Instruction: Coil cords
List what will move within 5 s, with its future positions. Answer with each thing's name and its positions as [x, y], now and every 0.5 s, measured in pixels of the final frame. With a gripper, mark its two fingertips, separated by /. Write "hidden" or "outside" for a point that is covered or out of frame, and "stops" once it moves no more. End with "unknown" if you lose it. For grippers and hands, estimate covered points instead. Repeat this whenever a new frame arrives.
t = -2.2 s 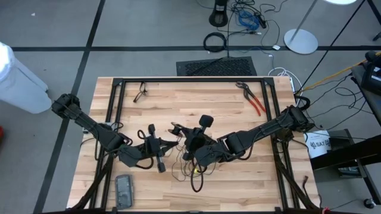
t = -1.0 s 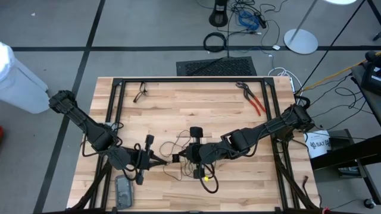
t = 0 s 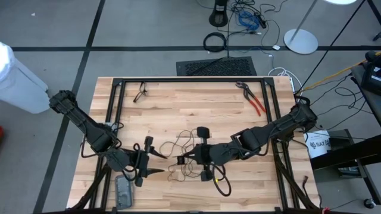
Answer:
black cord with power adapter: [184, 157] [186, 155] [187, 153] [187, 152] [187, 152] [186, 152] [186, 152] [185, 149] stops
robot's left gripper: [167, 159]/[164, 170] [168, 163]/[166, 174] [175, 156]/[176, 168] [175, 155]/[176, 166] [177, 155]/[178, 164] [177, 158]/[177, 159] [177, 150]/[177, 150] [181, 142]/[181, 142] [185, 142]/[185, 142] [189, 149]/[189, 149] [189, 157]/[189, 157]
robot's right gripper: [184, 155]/[184, 155] [191, 148]/[191, 148] [193, 142]/[193, 142] [194, 142]/[194, 142] [194, 142]/[194, 142] [194, 142]/[194, 142] [191, 142]/[191, 142] [186, 129]/[186, 129] [187, 123]/[187, 123] [188, 119]/[188, 119] [186, 122]/[186, 122]

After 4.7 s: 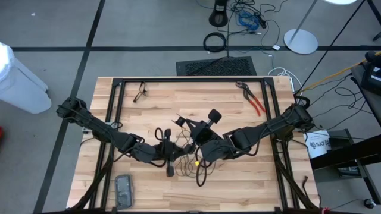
robot's left gripper: [190, 152]/[190, 152] [186, 159]/[186, 159] [181, 154]/[181, 154] [179, 154]/[179, 154] [177, 161]/[177, 161] [166, 161]/[166, 161] [171, 157]/[171, 157] [183, 143]/[183, 143] [187, 145]/[187, 145] [185, 152]/[186, 156] [180, 154]/[181, 165]
robot's right gripper: [187, 119]/[187, 119] [185, 125]/[185, 125] [182, 135]/[182, 135] [181, 136]/[181, 136] [181, 136]/[181, 136] [190, 141]/[190, 141] [189, 147]/[189, 147] [186, 133]/[186, 133] [182, 124]/[182, 124] [185, 127]/[185, 127] [194, 130]/[194, 130]

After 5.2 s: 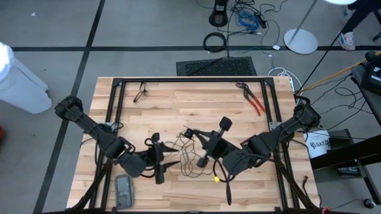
black cord with power adapter: [187, 150] [187, 150] [187, 150] [187, 150] [187, 149] [186, 148] [186, 149] [185, 149] [184, 152] [184, 157] [186, 158]
robot's left gripper: [179, 150]/[180, 161] [180, 142]/[184, 151] [180, 137]/[186, 145] [184, 138]/[186, 141] [187, 139]/[187, 139] [191, 137]/[191, 137] [192, 138]/[192, 138] [186, 142]/[186, 142] [176, 147]/[176, 147] [173, 165]/[173, 166] [172, 172]/[172, 172]
robot's right gripper: [194, 130]/[194, 130] [195, 129]/[195, 129] [194, 130]/[194, 130] [195, 130]/[195, 130] [194, 129]/[194, 129] [191, 127]/[191, 127] [185, 124]/[185, 124] [183, 128]/[183, 128] [180, 140]/[180, 140] [185, 159]/[185, 159] [186, 162]/[186, 162]

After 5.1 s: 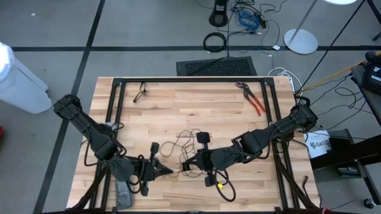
robot's left gripper: [172, 172]/[172, 173] [173, 169]/[171, 176] [180, 170]/[179, 178] [181, 170]/[181, 177] [180, 174]/[179, 182] [182, 171]/[181, 179] [182, 170]/[182, 172] [182, 161]/[182, 161] [181, 160]/[181, 160] [178, 164]/[179, 173] [171, 155]/[174, 164]
robot's right gripper: [187, 162]/[187, 162] [191, 160]/[191, 160] [194, 161]/[194, 161] [194, 161]/[194, 161] [194, 161]/[194, 161] [194, 161]/[194, 161] [194, 161]/[194, 161] [191, 159]/[191, 159] [185, 153]/[185, 153] stops

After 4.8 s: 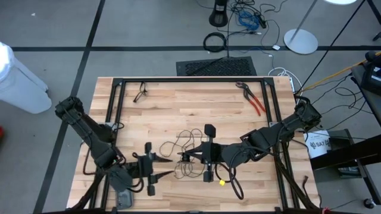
robot's left gripper: [173, 161]/[174, 171] [173, 154]/[176, 163] [179, 157]/[180, 167] [180, 162]/[180, 163] [179, 163]/[179, 163] [172, 165]/[172, 165] [168, 165]/[168, 166] stops
robot's right gripper: [185, 152]/[185, 152] [186, 153]/[186, 153] [186, 153]/[186, 153] [186, 153]/[186, 153] [186, 154]/[186, 152] [192, 157]/[192, 151] [185, 158]/[185, 153] [184, 162]/[184, 157] [180, 161]/[180, 155] [181, 163]/[180, 157] [184, 168]/[183, 160]

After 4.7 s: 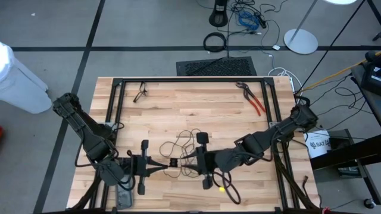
black cord with power adapter: [180, 157] [180, 157] [180, 157] [180, 157] [180, 157] [182, 156] [188, 154] stops
robot's left gripper: [167, 167]/[167, 167] [167, 167]/[167, 167] [167, 167]/[167, 167] [167, 167]/[167, 167] [168, 166]/[168, 168] [168, 163]/[168, 171] [165, 165]/[164, 174] [170, 170]/[170, 179] [175, 155]/[179, 171] [179, 153]/[182, 165] [179, 155]/[180, 160]
robot's right gripper: [183, 165]/[182, 159] [183, 166]/[182, 157] [179, 163]/[179, 153] [179, 164]/[179, 157] [178, 158]/[178, 157] [181, 156]/[181, 156] [198, 148]/[198, 148] stops

